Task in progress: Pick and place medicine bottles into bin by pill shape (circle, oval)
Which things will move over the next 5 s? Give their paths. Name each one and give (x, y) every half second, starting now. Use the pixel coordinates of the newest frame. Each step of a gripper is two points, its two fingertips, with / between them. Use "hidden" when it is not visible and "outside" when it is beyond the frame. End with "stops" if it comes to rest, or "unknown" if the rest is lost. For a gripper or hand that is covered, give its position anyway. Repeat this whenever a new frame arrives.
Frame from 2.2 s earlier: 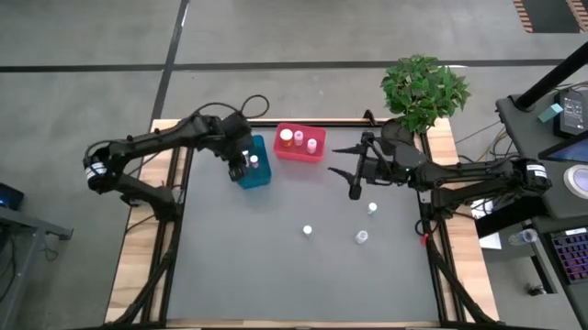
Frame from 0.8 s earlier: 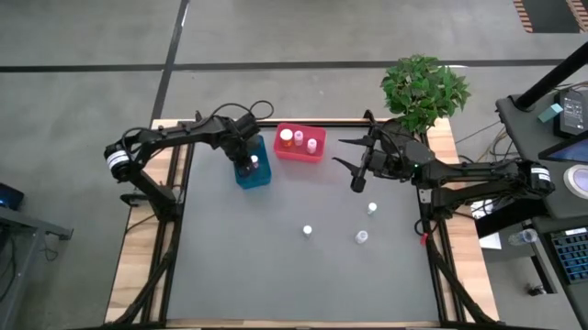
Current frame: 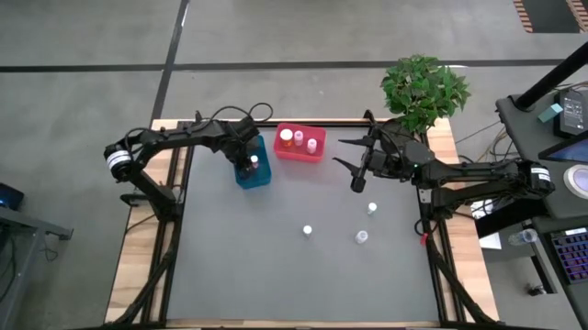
robot's left gripper: (247, 160)/(249, 166) (245, 157)/(248, 164) (251, 150)/(254, 157) (283, 175)/(284, 183) (287, 203)/(285, 212) (287, 222)/(285, 231) (286, 223)/(284, 233) (286, 222)/(284, 232) (286, 222)/(285, 232) (286, 221)/(285, 230) (277, 208)/(275, 218)
robot's right gripper: (333, 155)/(338, 140) (333, 156)/(338, 141) (332, 171)/(335, 155) (327, 201)/(325, 184) (324, 230)/(321, 215) (318, 238)/(316, 224) (307, 237)/(305, 224) (305, 237)/(303, 225) (304, 234)/(304, 228) (305, 234)/(304, 228) (298, 227)/(297, 221)

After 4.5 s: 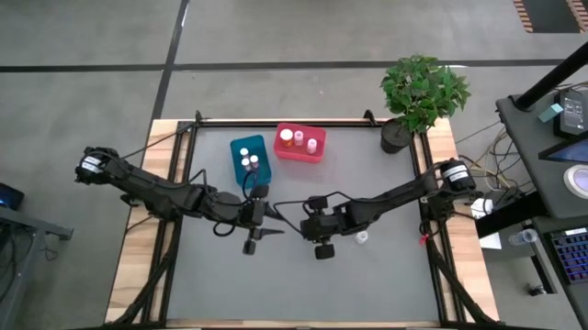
robot's left gripper: (286, 221)/(285, 230) (277, 208)/(275, 218) (253, 173)/(255, 182) (233, 155)/(238, 163) stops
robot's right gripper: (305, 234)/(304, 228) (298, 227)/(297, 221) (285, 200)/(285, 193) (270, 181)/(270, 174) (256, 169)/(256, 163) (255, 165)/(256, 159) (256, 166)/(256, 160) (258, 169)/(258, 164) stops

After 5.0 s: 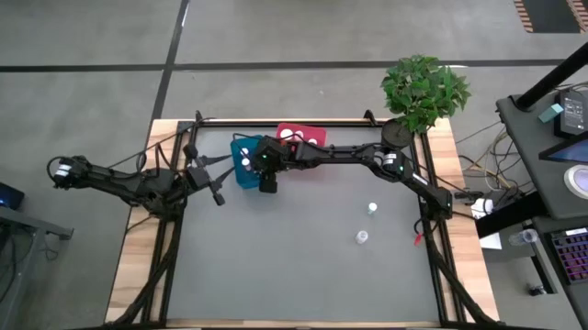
robot's right gripper: (256, 172)/(257, 162) (259, 175)/(260, 164) (285, 196)/(287, 185) (325, 209)/(330, 200) (362, 209)/(370, 202) (371, 210)/(382, 205) (365, 210)/(375, 206) (366, 211)/(372, 208) (362, 209)/(368, 207) (333, 207)/(337, 203) (307, 207)/(310, 203)

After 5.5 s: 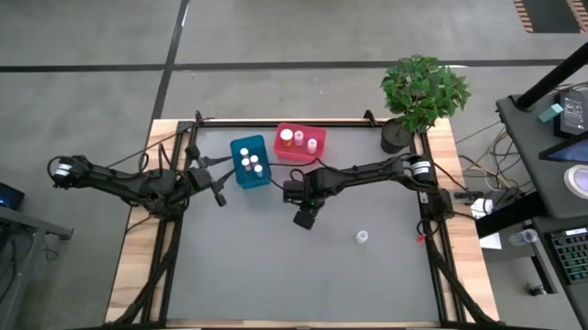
robot's left gripper: (233, 157)/(238, 165) (233, 157)/(238, 165) (233, 157)/(238, 165) (233, 157)/(238, 165) (237, 157)/(242, 165) (252, 166)/(256, 174) (266, 170)/(270, 179) (290, 178)/(294, 187) (311, 193)/(313, 201) (315, 193)/(317, 202) (315, 192)/(317, 207)
robot's right gripper: (307, 209)/(310, 204) (307, 210)/(310, 204) (304, 209)/(308, 202) (306, 202)/(309, 193) (309, 205)/(309, 198) (324, 193)/(324, 187) (344, 190)/(344, 186) (363, 184)/(363, 179) (375, 181)/(375, 176) (375, 183)/(375, 179) (379, 194)/(379, 190)

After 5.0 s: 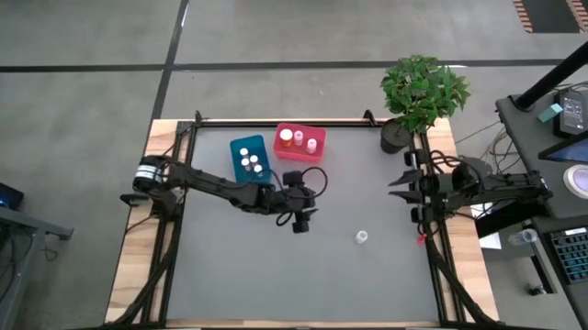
robot's left gripper: (315, 192)/(317, 207) (313, 194)/(315, 208) (312, 195)/(314, 209) (310, 195)/(312, 209) (311, 198)/(312, 206) (312, 198)/(312, 204) (309, 191)/(310, 197) (287, 174)/(289, 180) (280, 166)/(283, 172) (272, 163)/(275, 169) (259, 162)/(262, 167)

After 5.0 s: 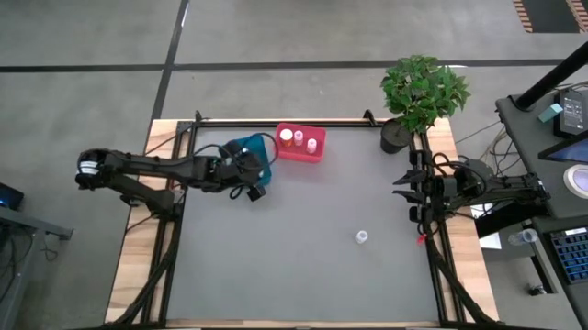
robot's right gripper: (384, 193)/(383, 189) (384, 193)/(383, 188) (384, 192)/(384, 188) (384, 192)/(384, 188) (384, 192)/(384, 188) (384, 192)/(384, 188) (384, 192)/(384, 188) (384, 190)/(383, 186) (391, 193)/(390, 188) (387, 192)/(387, 187) (383, 165)/(385, 161)

